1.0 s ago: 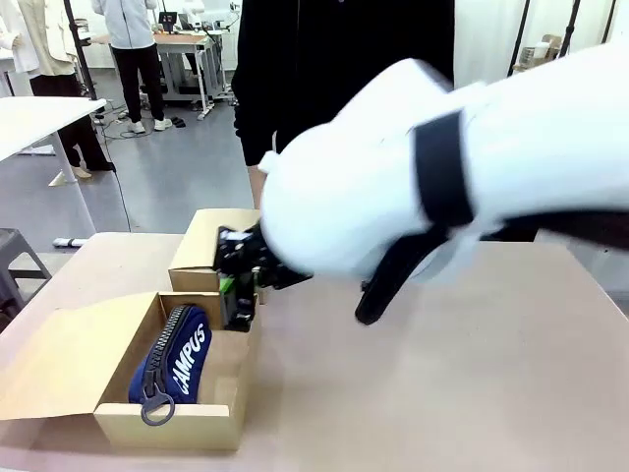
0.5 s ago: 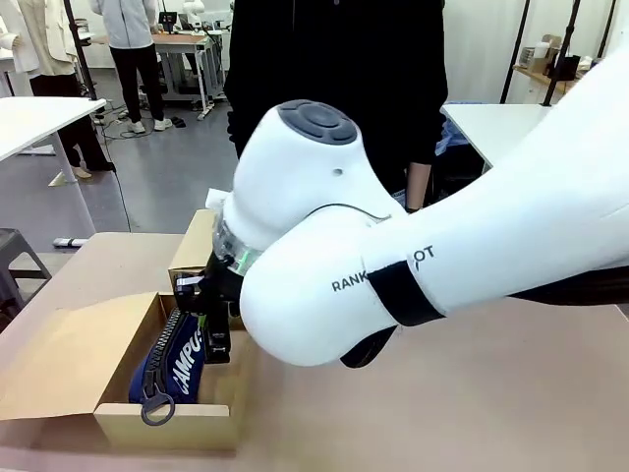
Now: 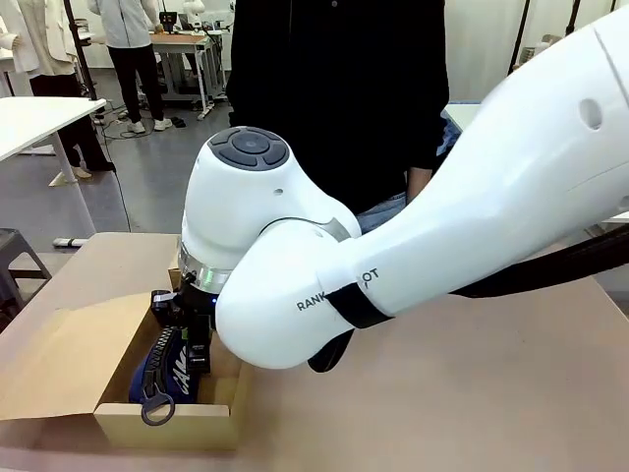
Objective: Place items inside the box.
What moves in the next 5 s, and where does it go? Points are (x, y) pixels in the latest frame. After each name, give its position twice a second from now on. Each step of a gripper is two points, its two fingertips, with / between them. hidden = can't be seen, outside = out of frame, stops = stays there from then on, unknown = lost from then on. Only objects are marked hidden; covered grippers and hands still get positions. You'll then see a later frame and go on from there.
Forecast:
black stapler: (200, 348) (218, 371) (221, 376) stops
robot's left gripper: outside outside outside outside outside outside outside outside outside outside/(6, 231) (7, 270)/(29, 245)
robot's right gripper: (205, 334)/(185, 333) (215, 326)/(181, 324) (231, 316)/(174, 310) (276, 274)/(225, 254) (440, 260)/(432, 214) (538, 299)/(544, 257) (533, 292)/(540, 251) stops

